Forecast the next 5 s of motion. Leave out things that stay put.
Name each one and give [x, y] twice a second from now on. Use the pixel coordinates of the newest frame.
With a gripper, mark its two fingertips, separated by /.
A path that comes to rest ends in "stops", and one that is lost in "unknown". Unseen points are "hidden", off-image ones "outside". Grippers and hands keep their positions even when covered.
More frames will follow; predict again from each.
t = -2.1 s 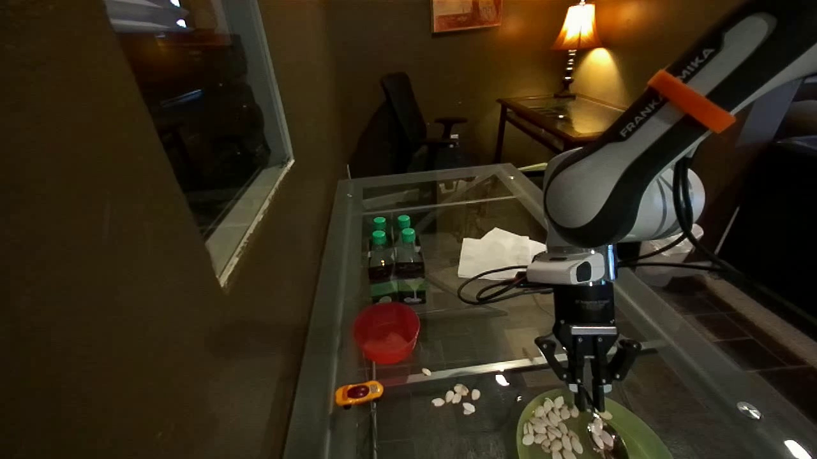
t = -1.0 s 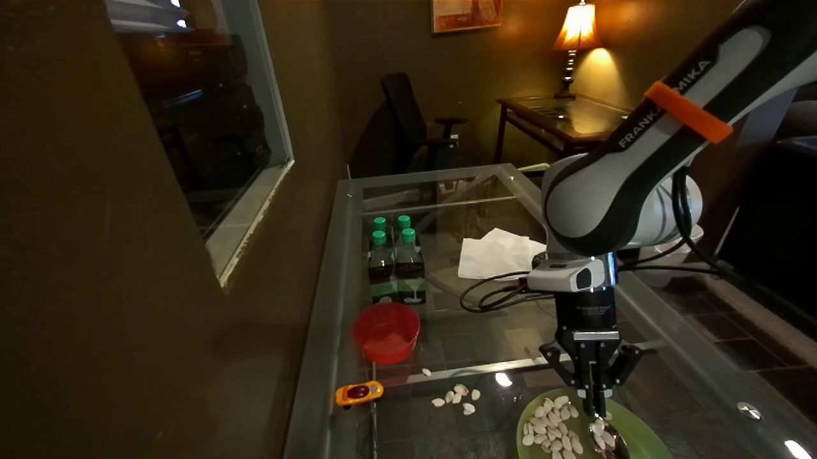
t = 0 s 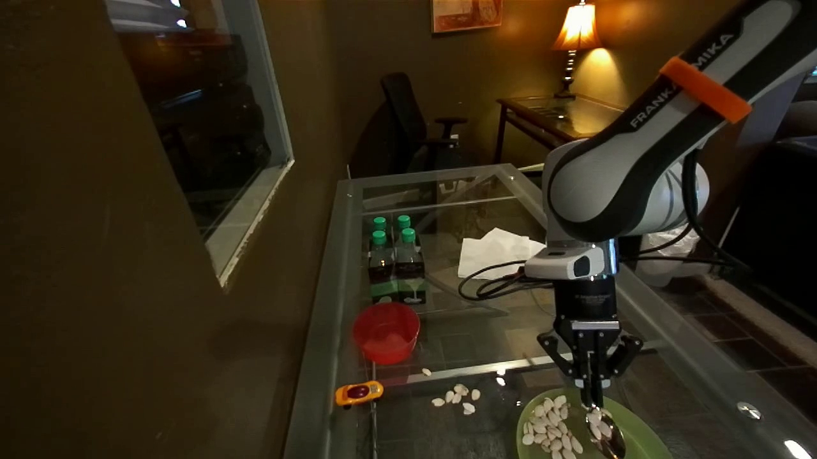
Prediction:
metal spoon: [597, 409] [584, 373] [542, 329] [500, 300] [488, 301] [452, 301] [426, 297] [418, 300] [415, 295] [409, 290] [416, 272]
spoonful of white seeds: [597, 426] [584, 389] [540, 343] [493, 315] [481, 316] [442, 314] [415, 311] [399, 329] [386, 345] [382, 347] [379, 348]
gripper: [591, 403]/[598, 403] [590, 377]/[598, 378] [543, 324]/[550, 325] [501, 302]/[508, 304] [496, 301]/[502, 303] [456, 302]/[460, 304] [429, 296]/[432, 298] [420, 301]/[423, 304] [414, 285]/[417, 288] [399, 280]/[403, 283] [417, 272]/[420, 275]

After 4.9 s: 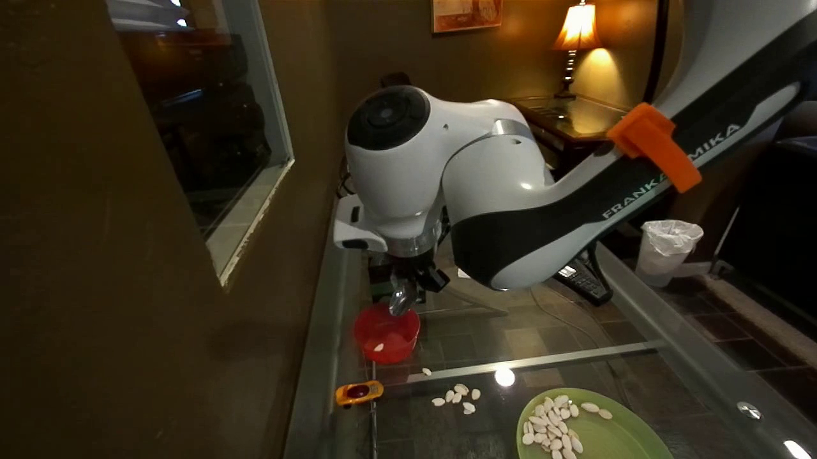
metal spoon: [410, 282] [434, 248] [468, 245] [477, 253] [484, 275] [484, 294] [479, 306] [475, 315] [470, 321] [465, 327] [465, 328]
gripper: [412, 279]/[416, 282] [438, 243]/[441, 247] [468, 247]/[471, 250] [480, 258]/[484, 261] [483, 277]/[487, 279] [485, 302]/[489, 305] [481, 315]/[486, 317] [468, 324]/[472, 326] [461, 334]/[465, 336] [460, 334]/[465, 336] [449, 324]/[477, 335]

